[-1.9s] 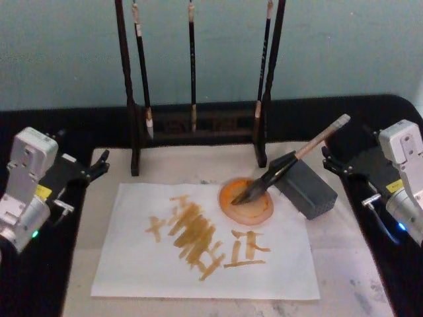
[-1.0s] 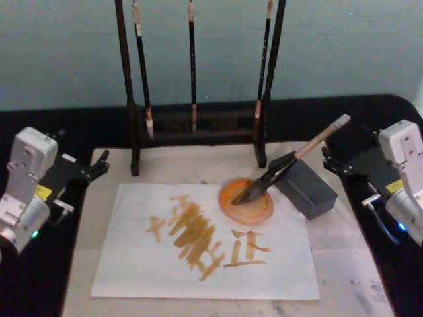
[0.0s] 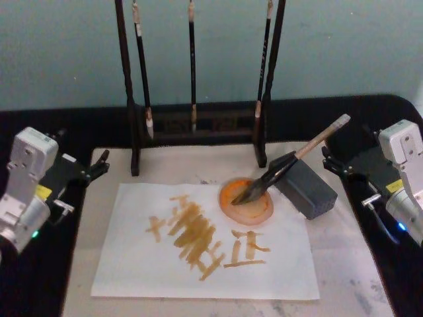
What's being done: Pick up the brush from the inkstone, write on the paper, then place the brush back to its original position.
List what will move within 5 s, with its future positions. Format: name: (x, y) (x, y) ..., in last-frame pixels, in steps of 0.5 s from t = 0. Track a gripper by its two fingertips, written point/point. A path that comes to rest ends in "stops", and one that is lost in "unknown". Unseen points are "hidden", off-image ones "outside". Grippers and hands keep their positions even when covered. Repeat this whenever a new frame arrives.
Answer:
robot's right gripper: (324, 147)/(362, 125) (324, 147)/(362, 125) (326, 147)/(365, 128) (323, 149)/(358, 144) (318, 138)/(346, 146) (314, 127)/(337, 142) (302, 125)/(325, 140) (303, 125)/(325, 139) (307, 127)/(320, 136) (313, 131)/(317, 134) (313, 131)/(317, 134)

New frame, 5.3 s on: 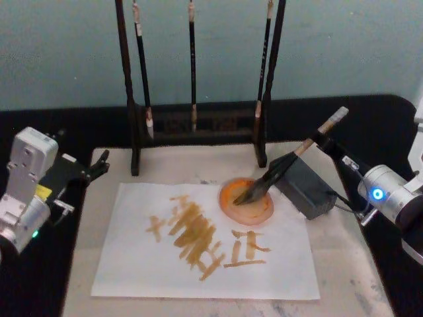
large wooden calligraphy brush: (289, 159) (287, 137) (268, 121) (239, 126) (216, 135) (206, 142) (202, 146) (201, 149) (202, 153) (207, 155) (211, 156)
robot's right gripper: (312, 128)/(317, 131) (308, 101)/(313, 104) (278, 84)/(284, 83) (240, 95)/(246, 90) (211, 110)/(217, 104) (198, 119)/(204, 113) (193, 126)/(198, 119) (191, 127)/(196, 120) (191, 131)/(197, 124) (196, 134)/(201, 127) (201, 135)/(206, 127)

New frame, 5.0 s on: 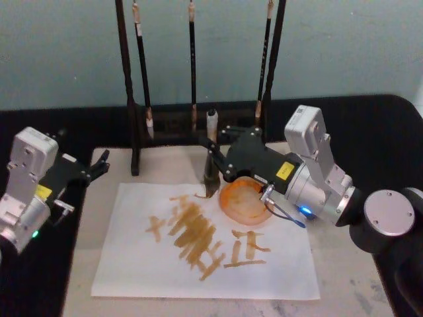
large wooden calligraphy brush: (211, 156) (215, 155) (220, 140) (248, 130) (282, 122) (295, 135) (291, 141) (290, 147) (289, 154) (288, 159) (288, 161)
robot's right gripper: (201, 135)/(206, 127) (204, 135)/(210, 128) (207, 122)/(213, 115) (257, 87)/(263, 82) (298, 85)/(303, 84) (316, 99)/(320, 101) (317, 107)/(320, 110) (317, 117)/(319, 121) (317, 126)/(319, 130) (315, 130)/(317, 133) (313, 132)/(316, 135)

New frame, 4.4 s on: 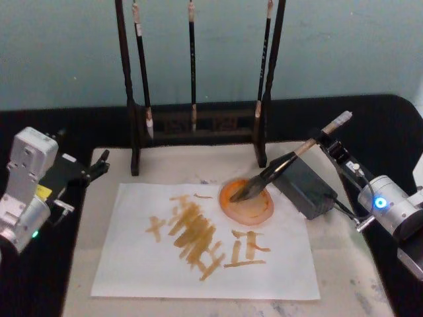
robot's right gripper: (315, 129)/(318, 133) (313, 132)/(316, 135) (313, 133)/(316, 136) (311, 130)/(317, 137) (307, 125)/(320, 141) (307, 124)/(321, 143) (324, 132)/(338, 152) (323, 129)/(353, 136) (295, 133)/(336, 118) (285, 141)/(325, 121) (285, 141)/(325, 121)

